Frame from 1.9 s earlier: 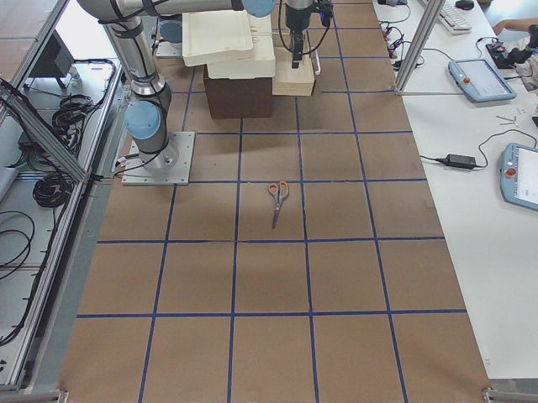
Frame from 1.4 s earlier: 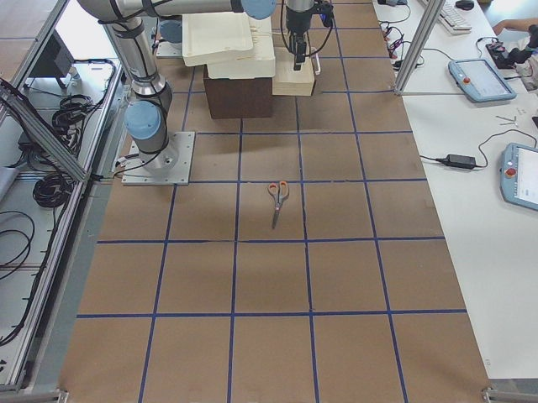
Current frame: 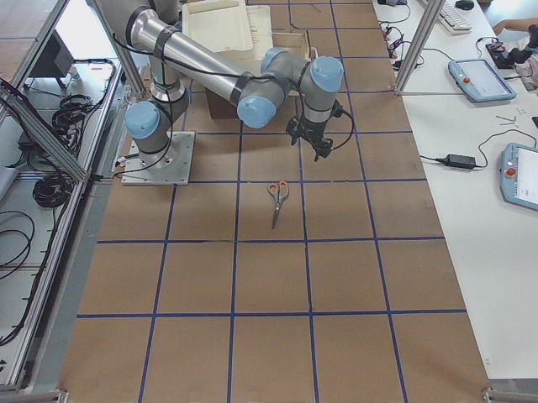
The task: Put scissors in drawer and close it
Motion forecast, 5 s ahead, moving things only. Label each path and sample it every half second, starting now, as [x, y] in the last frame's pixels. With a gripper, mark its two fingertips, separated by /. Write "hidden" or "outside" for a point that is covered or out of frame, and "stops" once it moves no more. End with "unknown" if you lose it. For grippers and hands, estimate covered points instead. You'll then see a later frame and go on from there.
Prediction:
orange-handled scissors: [277, 201] [277, 201] [277, 201] [277, 201] [277, 201] [277, 201] [276, 202] [275, 201] [289, 182] [298, 152] [302, 104]
robot's right gripper: [296, 160]/[319, 172] [289, 186]/[313, 193] [276, 198]/[299, 200] [273, 199]/[296, 200] [269, 199]/[292, 200] [267, 203]/[288, 204] [267, 203]/[286, 204] [273, 204]/[281, 205] [282, 198]/[290, 199] [302, 148]/[310, 150] [308, 83]/[316, 84]

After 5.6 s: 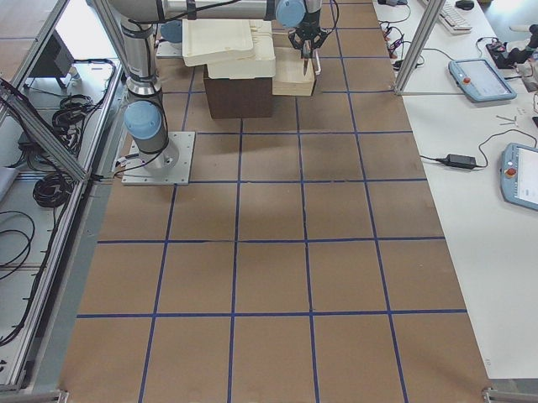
orange-handled scissors: [307, 51] [303, 50] [298, 49] [295, 50] [293, 54] [291, 58] [291, 59] stops
robot's right gripper: [302, 58]/[310, 57] [297, 50]/[304, 50] [294, 50]/[301, 50] [291, 54]/[298, 54] [288, 59]/[295, 59] [286, 62]/[293, 62] [288, 62]/[294, 62] [289, 62]/[296, 62] [288, 62]/[295, 62] [287, 62]/[294, 62] [282, 58]/[301, 58]

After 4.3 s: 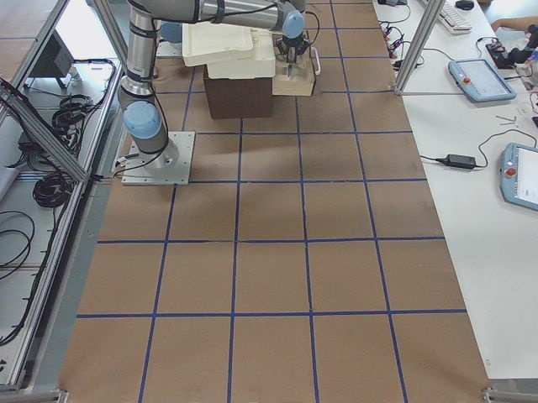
robot's left gripper: outside/[281, 0] outside/[281, 0] outside/[281, 0] outside outside/[309, 2] [322, 16]/[326, 24] [315, 26]/[320, 34] [311, 31]/[315, 39] [305, 34]/[310, 41] [300, 33]/[305, 41] [294, 32]/[300, 40]
robot's right gripper: [287, 62]/[294, 62] [284, 61]/[297, 62] [286, 50]/[308, 50] [297, 45]/[319, 49] [295, 49]/[312, 61] [289, 52]/[295, 69] [289, 40]/[288, 58] [289, 39]/[287, 56] [287, 42]/[287, 59] stops

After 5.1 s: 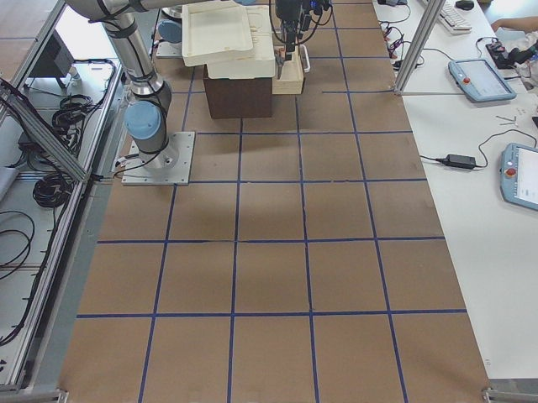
wooden drawer with white handle: [283, 64] [278, 64] [273, 64] [265, 64] [261, 64] stops
robot's left gripper: [293, 32]/[299, 40] [288, 33]/[294, 40] [282, 31]/[288, 38] [274, 32]/[281, 39] [268, 30]/[275, 39] [265, 29]/[273, 39] [274, 29]/[281, 37] [297, 7]/[300, 15] outside outside outside

